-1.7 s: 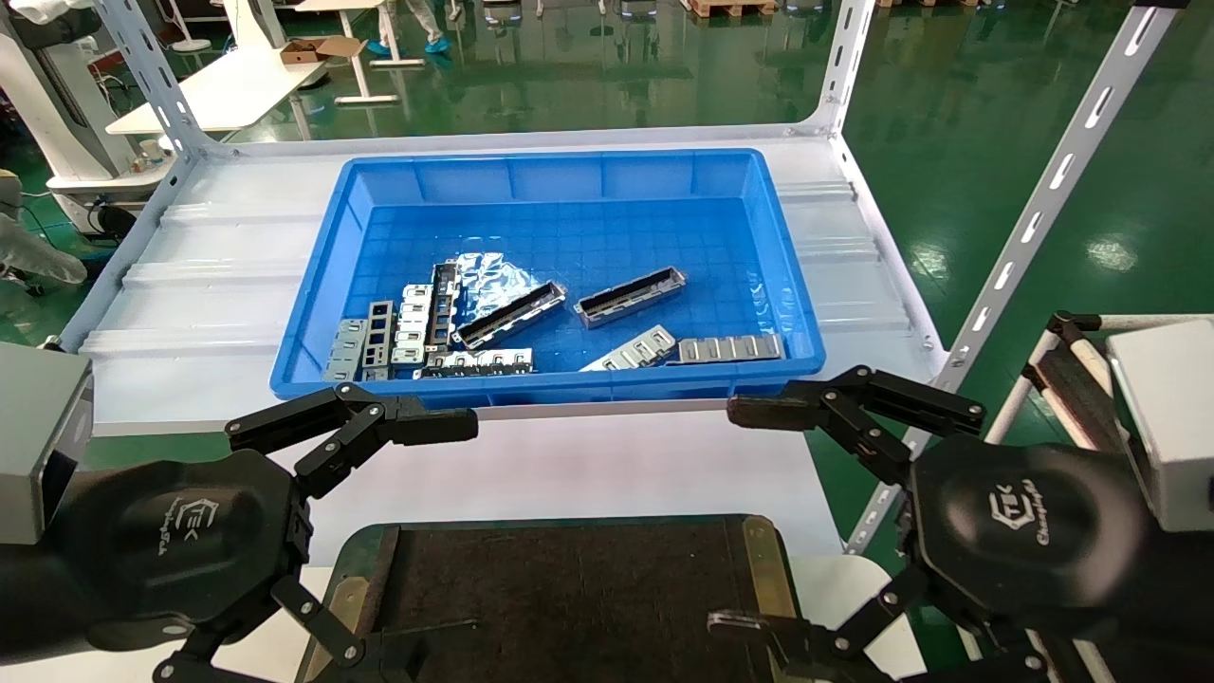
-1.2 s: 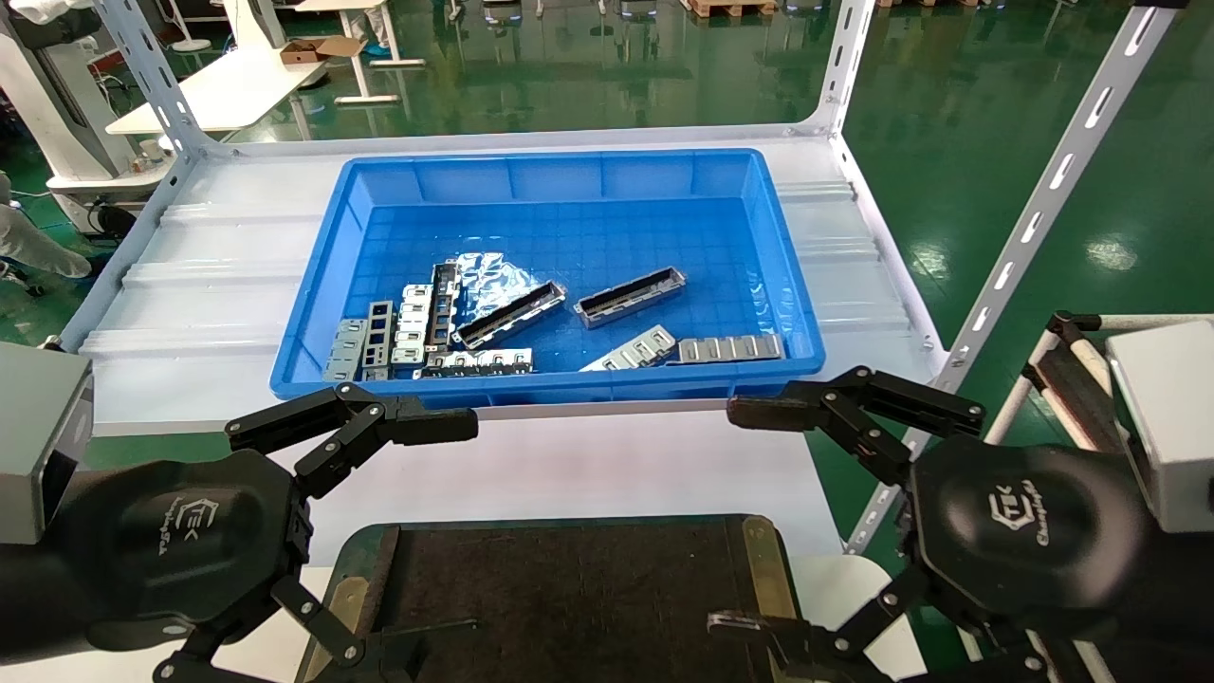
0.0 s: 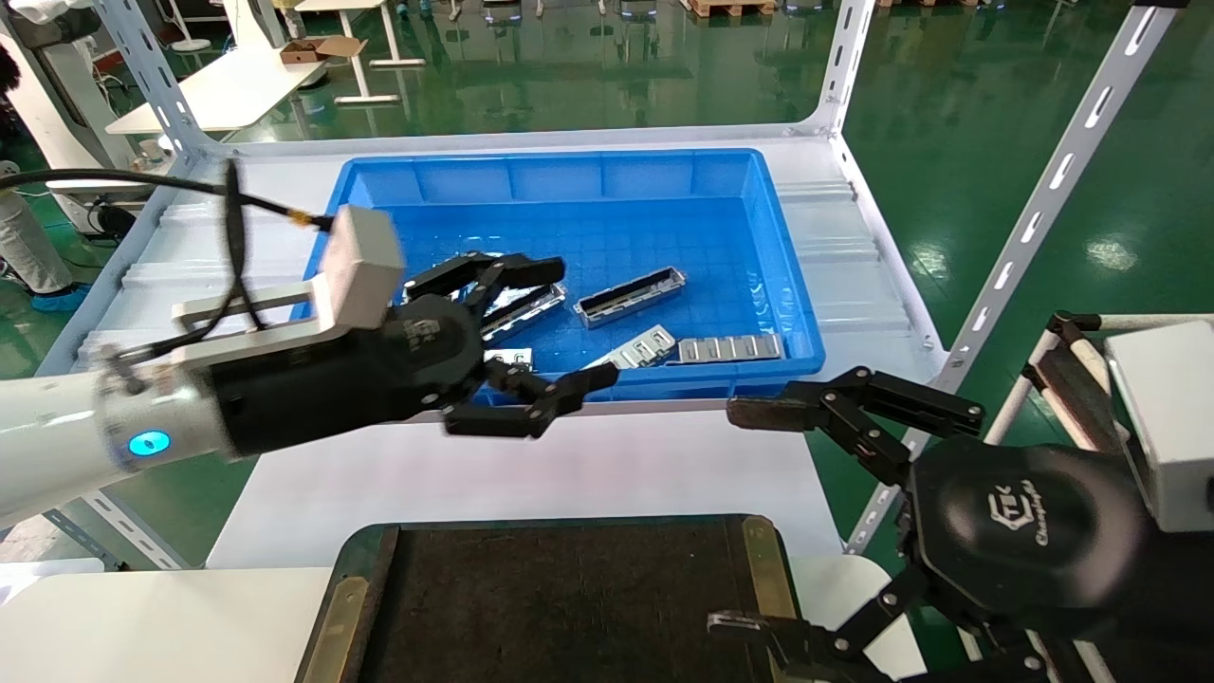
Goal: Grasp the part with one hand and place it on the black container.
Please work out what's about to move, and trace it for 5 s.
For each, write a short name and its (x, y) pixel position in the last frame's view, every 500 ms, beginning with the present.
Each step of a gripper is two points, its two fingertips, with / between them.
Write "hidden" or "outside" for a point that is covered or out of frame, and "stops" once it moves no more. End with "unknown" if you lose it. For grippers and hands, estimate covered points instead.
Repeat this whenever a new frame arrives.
long silver metal part: (630, 296) (630, 296) (630, 296) (630, 296) (630, 296) (630, 296) (631, 296) (632, 299) (631, 268) (649, 247) (697, 253)
robot's left gripper: (571, 358)/(534, 272) (621, 308)/(578, 246) (624, 283)/(577, 231) (625, 303)/(578, 253) (627, 314)/(581, 265) (628, 318)/(584, 273) (626, 324)/(593, 290) (621, 314)/(607, 301) (622, 288)/(618, 285) (610, 237)/(607, 234) (652, 232)/(649, 229)
robot's right gripper: (737, 597)/(745, 432) (737, 597)/(745, 432) (737, 597)/(745, 432) (737, 597)/(745, 432) (737, 597)/(745, 432) (733, 591)/(742, 435) (719, 565)/(727, 451) (708, 526)/(712, 481) (707, 508)/(708, 498) stops

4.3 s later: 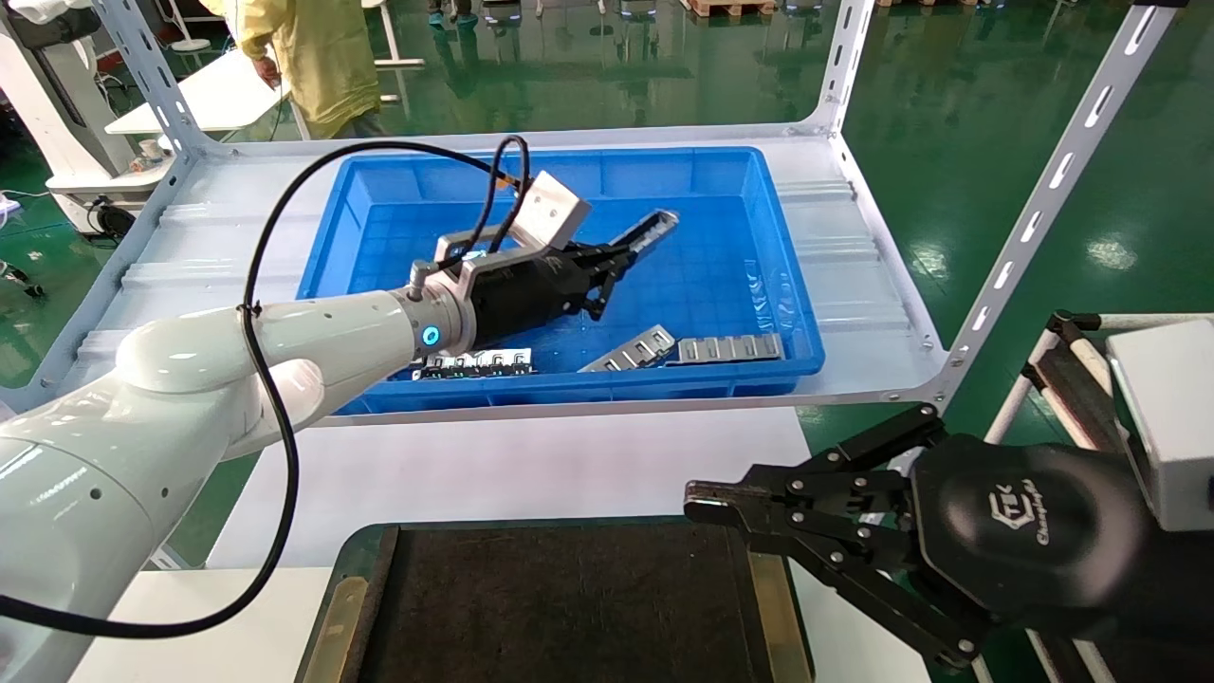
long silver metal part: (630, 245) (678, 250) (726, 256) (732, 431) (708, 634) (644, 635) (611, 592) (599, 579) (594, 571) (586, 571) (586, 579)
robot's left gripper: (614, 257)/(612, 254) (627, 225)/(624, 222) (674, 266)/(671, 262) (669, 428)/(667, 423) (655, 627)/(653, 621) (622, 650)/(619, 646) (601, 611)/(598, 610) (593, 598)/(590, 597) (590, 588)/(587, 588) (585, 589)/(581, 589) (584, 598)/(580, 599)

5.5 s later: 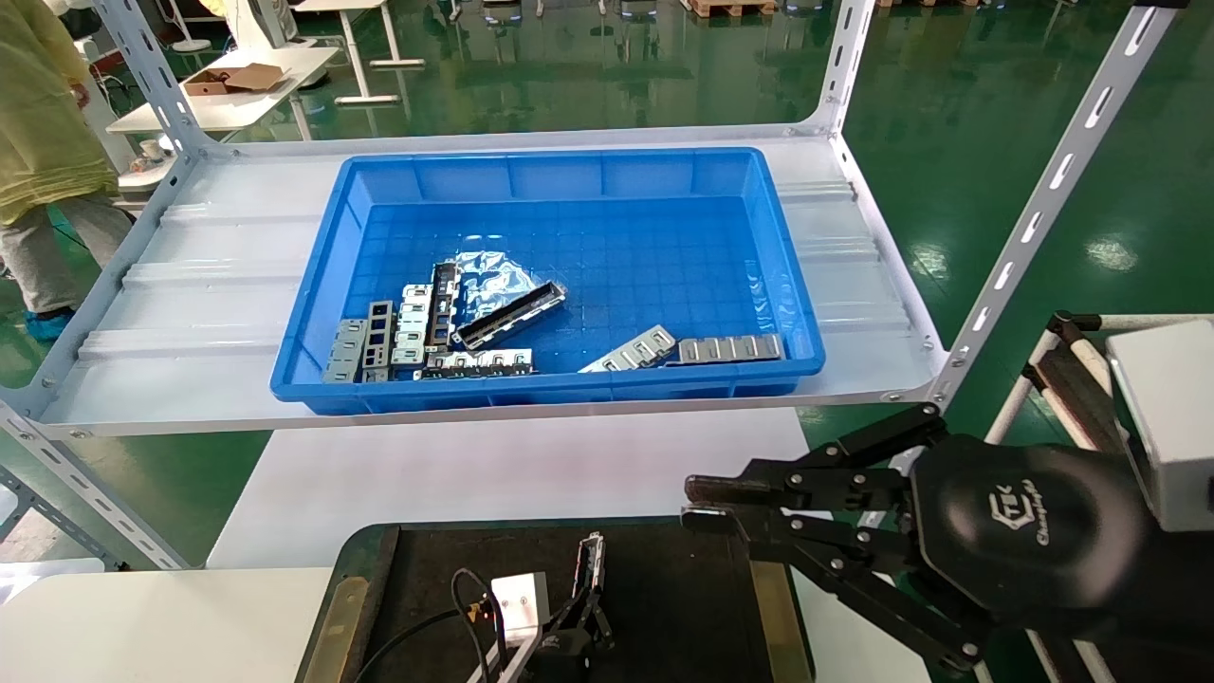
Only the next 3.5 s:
robot's left gripper: (586, 601)/(581, 602) (605, 583)/(586, 584) (642, 576)/(597, 571) (658, 618)/(599, 589) (634, 681)/(582, 618) outside/(550, 645) outside/(533, 656) outside/(545, 651)
robot's right gripper: (707, 508)/(708, 498) (708, 526)/(712, 481) (718, 564)/(727, 452) (733, 591)/(742, 435) stops

